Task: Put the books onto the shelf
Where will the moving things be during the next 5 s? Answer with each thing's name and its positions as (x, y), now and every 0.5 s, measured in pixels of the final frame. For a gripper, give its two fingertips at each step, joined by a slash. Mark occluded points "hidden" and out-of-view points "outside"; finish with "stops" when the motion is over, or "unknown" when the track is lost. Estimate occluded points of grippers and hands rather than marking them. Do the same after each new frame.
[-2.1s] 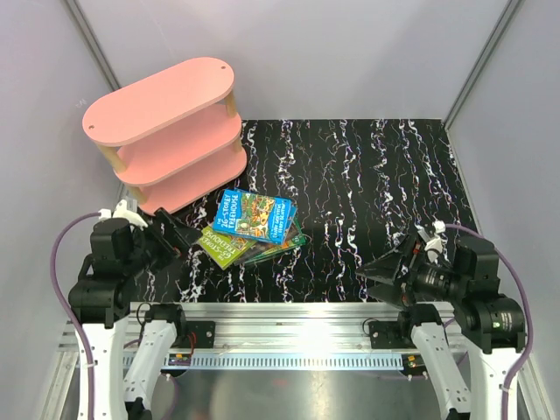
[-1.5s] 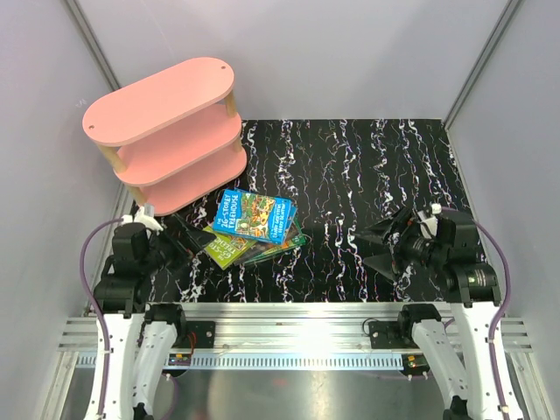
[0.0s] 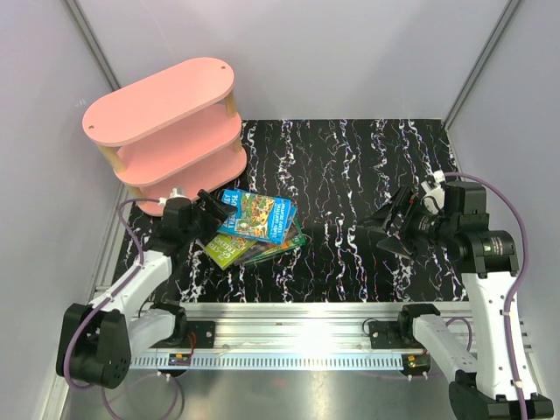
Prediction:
blue 26-Storey Treehouse book: (253, 216) (259, 216) (257, 223) (241, 238) (224, 242) (219, 220) (219, 178) (209, 158) (189, 142) (176, 149) (164, 160)
blue book with round emblem: (261, 218) (264, 216) (270, 215) (282, 217) (308, 237) (315, 243) stops
robot's left gripper: (220, 229)/(235, 209) (229, 217)/(233, 212) (224, 222)/(229, 217) (207, 238)/(212, 233) (191, 239)/(195, 235) (189, 218)/(193, 214) (190, 180)/(192, 175) (175, 164)/(175, 160) (154, 149)/(154, 146) (139, 171)/(138, 166) (131, 179)/(130, 174)
robot's right gripper: (360, 224)/(378, 243) (360, 223)/(379, 242) (360, 226)/(379, 244) (359, 238)/(375, 255) (357, 238)/(372, 252) (358, 244)/(376, 250) (357, 224)/(382, 223) (359, 218)/(389, 214) stops

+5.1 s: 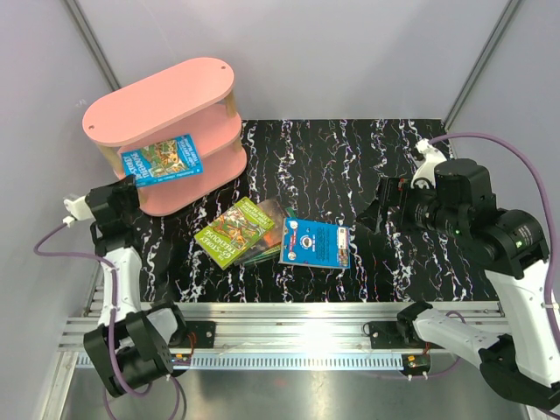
blue 26-Storey Treehouse book: (162, 161) (161, 158) (161, 154) (167, 146) (172, 145) stops
robot's left gripper: (130, 183)/(129, 178) (131, 189)/(128, 184) (134, 182)/(132, 177) (140, 179)/(136, 172) (162, 192)/(149, 165) (143, 200)/(130, 171) (150, 216)/(152, 185) (196, 265)/(206, 240) (205, 266)/(215, 243) (214, 250)/(218, 237) (213, 235)/(215, 231)
robot's right gripper: (359, 217)/(390, 216) (356, 219)/(387, 218) (352, 219)/(384, 218) (354, 219)/(386, 216) (359, 222)/(391, 218) (364, 225)/(395, 220) (351, 238)/(380, 234) (344, 260)/(371, 261) (342, 259)/(370, 260) (339, 254)/(368, 253) (340, 253)/(369, 252)

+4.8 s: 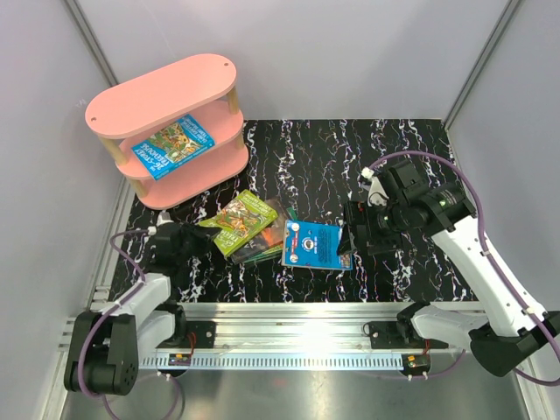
lime green 65-Storey Treehouse book: (238, 222) (228, 229) (218, 237) (218, 230) (219, 226) (216, 227) (210, 209) (188, 174) (183, 148) (189, 143) (181, 145)
robot's left gripper: (217, 233)/(218, 230) (209, 238)/(211, 233) (193, 241)/(194, 236) (194, 238)/(196, 233) (199, 230)/(202, 225) (196, 235)/(199, 231) (163, 242)/(183, 220) (146, 227)/(168, 213) (143, 236)/(165, 225) (149, 235)/(170, 217) (154, 234)/(175, 215)
robot's right gripper: (339, 253)/(368, 252) (327, 243)/(353, 246) (298, 228)/(306, 252) (264, 217)/(276, 243) (237, 216)/(251, 240) (231, 220)/(234, 226) (222, 200)/(226, 206) (197, 160)/(201, 166) (196, 139)/(198, 145) (204, 138)/(208, 143) (192, 137)/(195, 142)

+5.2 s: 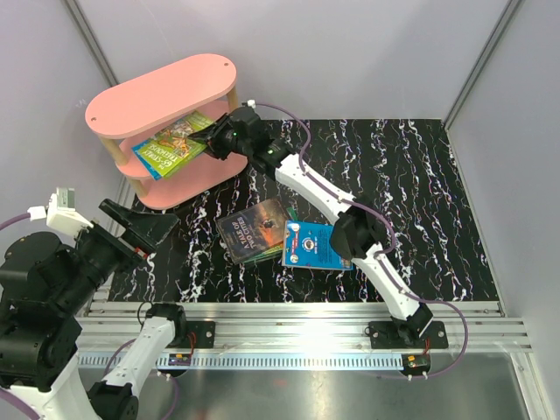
lime green 65-Storey Treehouse book: (177, 144) (182, 138) (178, 143) (179, 144) (182, 140) (183, 143) (188, 145) stops
robot's left gripper: (154, 234)/(175, 215) (150, 232)/(171, 213) (151, 232)/(172, 213) (155, 234)/(177, 214) (159, 235)/(181, 215) (161, 229)/(184, 209) (168, 221)/(191, 200) (168, 219)/(191, 199) (171, 219)/(194, 199) (136, 184)/(164, 163) (113, 187)/(144, 162)
robot's right gripper: (192, 138)/(195, 144) (195, 135)/(198, 140) (182, 128)/(193, 148) (188, 141)/(196, 152) (196, 143)/(200, 148) (186, 130)/(197, 154) (197, 134)/(207, 159) (201, 146)/(213, 170) (201, 145)/(210, 165) (251, 145)/(251, 145) (246, 148)/(246, 148)

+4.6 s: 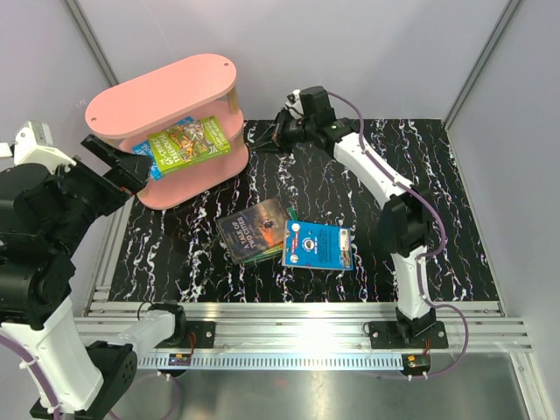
lime green 65-Storey Treehouse book: (189, 144) (189, 144) (189, 144) (189, 144) (189, 144) (189, 144) (189, 144) (186, 142) (180, 136) (177, 136) (174, 141)
robot's left gripper: (118, 180)/(149, 156) (112, 187)/(143, 162) (113, 191)/(144, 166) (114, 191)/(146, 166) (117, 192)/(149, 167) (116, 195)/(149, 172) (117, 196)/(150, 172) (118, 196)/(151, 173) (119, 197)/(153, 175) (122, 195)/(156, 173) (126, 195)/(159, 173)
robot's right gripper: (252, 149)/(252, 149) (244, 148)/(244, 148) (234, 142)/(234, 142) (220, 143)/(220, 143) (216, 120)/(218, 127) (238, 136)/(245, 146) (231, 140)/(241, 153) (218, 144)/(221, 148) (210, 140)/(213, 144) (207, 141)/(209, 145) (207, 143)/(209, 147)

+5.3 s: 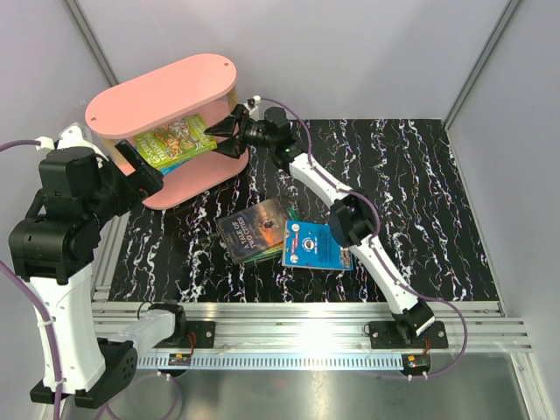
blue book with round emblem: (318, 246) (318, 246) (318, 246) (318, 246) (319, 246) (324, 245) (329, 245) (333, 241) (333, 207) (332, 190) (333, 183)
robot's left gripper: (126, 195)/(160, 173) (126, 199)/(159, 177) (155, 214)/(183, 193) (209, 241)/(229, 221) (262, 253)/(286, 242) (275, 257)/(301, 250) (297, 251)/(309, 248) (309, 242)/(311, 241) (309, 206)/(312, 204) (306, 194)/(308, 191) (305, 189)/(307, 185)
robot's right gripper: (206, 134)/(211, 149) (237, 140)/(246, 158) (307, 174)/(322, 192) (331, 222)/(350, 244) (317, 203)/(340, 219) (319, 223)/(343, 238) (322, 235)/(346, 250) (325, 234)/(349, 248) (343, 220)/(368, 230) (344, 207)/(364, 220) (348, 204)/(366, 219)

